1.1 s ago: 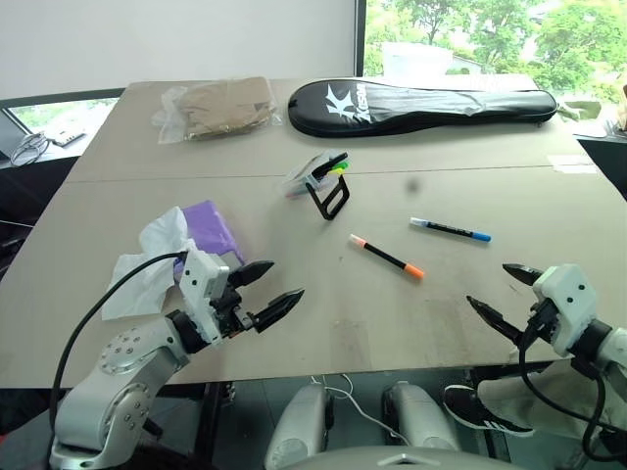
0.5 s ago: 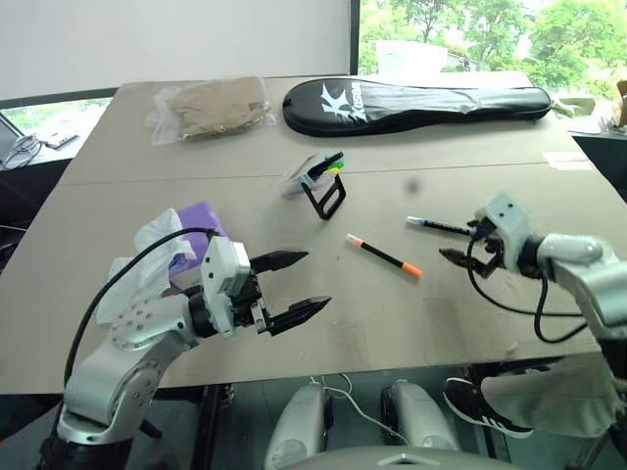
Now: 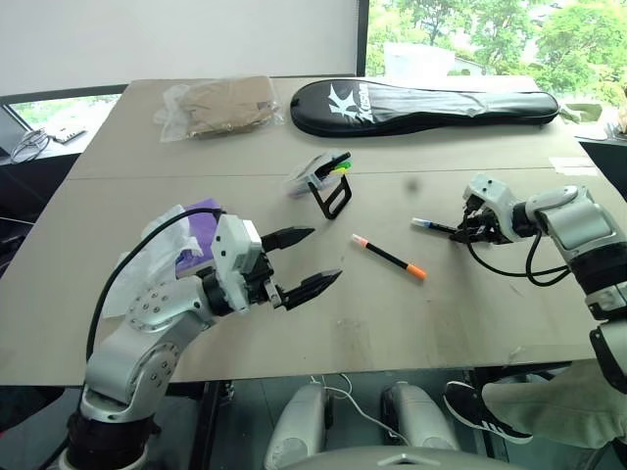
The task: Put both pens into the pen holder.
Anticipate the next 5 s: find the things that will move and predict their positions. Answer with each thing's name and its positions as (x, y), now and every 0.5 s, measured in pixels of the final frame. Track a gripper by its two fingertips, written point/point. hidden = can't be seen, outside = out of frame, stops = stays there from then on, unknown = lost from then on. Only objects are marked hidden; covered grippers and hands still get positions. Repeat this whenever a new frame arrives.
black pen with blue cap: (451, 229) (400, 240) (383, 231) (362, 157) (342, 143) (328, 159) (319, 168) (319, 168) (319, 168) (319, 168) hidden
black pen with orange cap: (387, 257) (387, 257) (387, 257) (387, 257) (387, 257) (387, 257) (385, 255) (373, 246) (362, 237) (350, 213) (340, 158)
left gripper: (315, 229)/(343, 270) (358, 215)/(385, 226) (380, 205)/(387, 207) (360, 138)/(371, 146) (348, 140)/(364, 157) (344, 179)/(364, 207) (325, 228)/(345, 260) (338, 220)/(352, 240) (351, 211)/(359, 219) (353, 190)/(361, 194) (359, 141)/(375, 151)
right gripper: (457, 228)/(450, 238) (401, 241)/(396, 247) (384, 238)/(379, 245) (446, 211)/(420, 238) (460, 219)/(431, 255) (447, 237)/(421, 270) (428, 256)/(409, 282) (409, 256)/(395, 275) (391, 257)/(382, 268) (406, 248)/(392, 268) (462, 240)/(438, 274)

